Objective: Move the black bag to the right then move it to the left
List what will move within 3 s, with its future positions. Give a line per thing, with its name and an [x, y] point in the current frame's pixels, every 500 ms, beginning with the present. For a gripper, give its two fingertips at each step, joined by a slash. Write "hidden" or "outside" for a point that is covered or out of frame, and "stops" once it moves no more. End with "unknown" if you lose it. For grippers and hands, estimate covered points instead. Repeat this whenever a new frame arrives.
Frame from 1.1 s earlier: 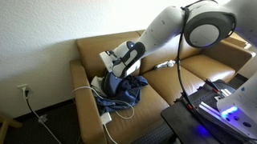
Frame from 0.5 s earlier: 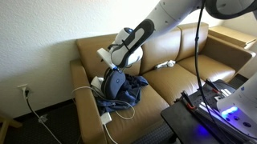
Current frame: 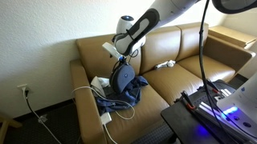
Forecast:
black bag: [122, 78] [118, 75] [112, 79] [115, 84] [113, 85] [110, 84] [109, 84]
gripper: [120, 64]/[111, 57] [114, 61]/[106, 54] [107, 66]/[98, 60] [107, 72]/[99, 66] [104, 71]/[95, 65] [101, 71]/[93, 64] [100, 68]/[93, 60]

